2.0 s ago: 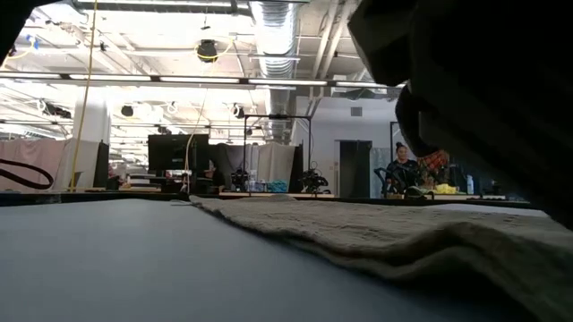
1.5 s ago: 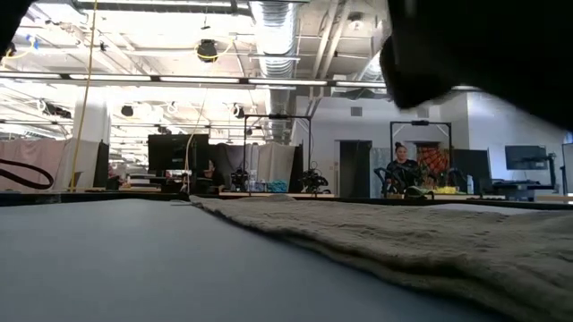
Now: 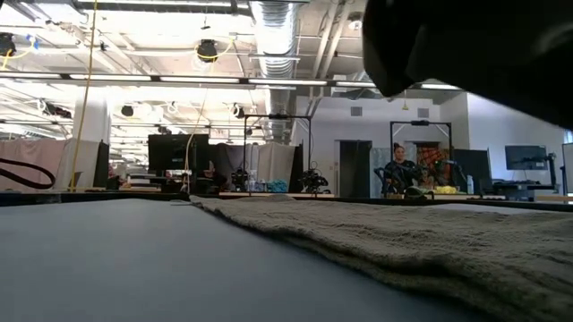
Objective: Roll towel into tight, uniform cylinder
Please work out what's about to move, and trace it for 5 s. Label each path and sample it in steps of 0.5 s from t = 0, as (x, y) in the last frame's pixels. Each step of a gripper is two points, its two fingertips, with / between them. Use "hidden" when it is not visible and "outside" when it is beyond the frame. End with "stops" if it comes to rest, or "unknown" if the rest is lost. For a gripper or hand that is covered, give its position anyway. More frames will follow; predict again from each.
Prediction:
beige towel: (445, 243) (449, 237) (451, 235) (448, 241) (446, 243) (452, 238) (446, 244) (440, 249) (439, 250) (440, 247) (448, 225)
right gripper: outside outside (546, 259)/(566, 241) outside outside outside outside (551, 246)/(569, 224) (551, 241)/(569, 218) (549, 228)/(567, 206) (510, 181)/(536, 161)

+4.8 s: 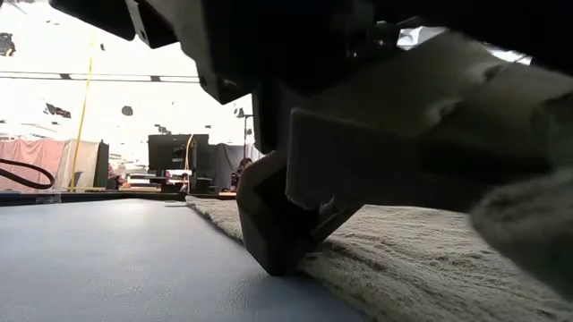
beige towel: (443, 242) (453, 204) (455, 189) (455, 190) (456, 195) (456, 201) (456, 225) (439, 244) (453, 231) (438, 243) (432, 248)
right gripper: (546, 215)/(566, 192) (475, 148)/(506, 130) outside outside outside (497, 197)/(528, 170) (537, 188)/(560, 165) outside (542, 237)/(564, 210) outside outside

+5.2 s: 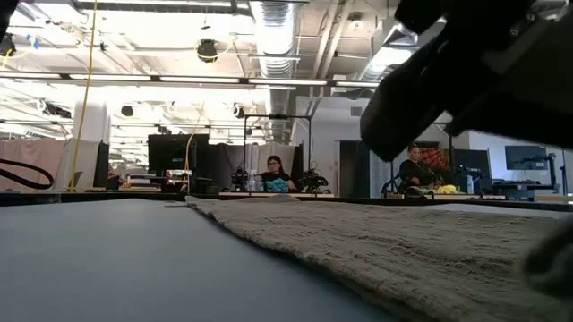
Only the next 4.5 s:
beige towel: (432, 248) (432, 248) (432, 248) (432, 248) (432, 248) (434, 246) (440, 243) (440, 243) (440, 247) (455, 233)

